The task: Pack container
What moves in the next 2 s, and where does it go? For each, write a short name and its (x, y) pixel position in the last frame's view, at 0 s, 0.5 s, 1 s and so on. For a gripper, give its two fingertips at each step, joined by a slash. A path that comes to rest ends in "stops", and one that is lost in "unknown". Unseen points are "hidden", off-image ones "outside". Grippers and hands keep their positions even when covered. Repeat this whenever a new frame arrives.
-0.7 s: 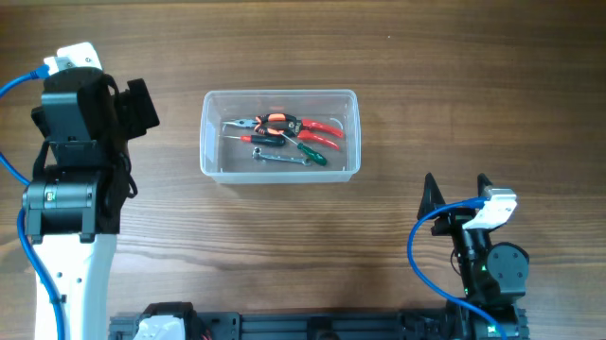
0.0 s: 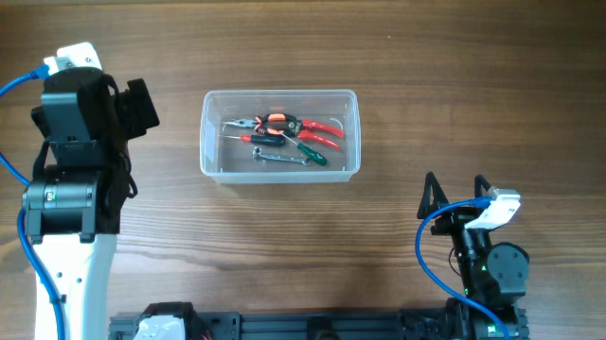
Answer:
robot's left gripper: (63, 102)/(128, 86) (67, 111)/(133, 96) (115, 179)/(168, 165) (143, 194)/(186, 179) (149, 194)/(192, 180)

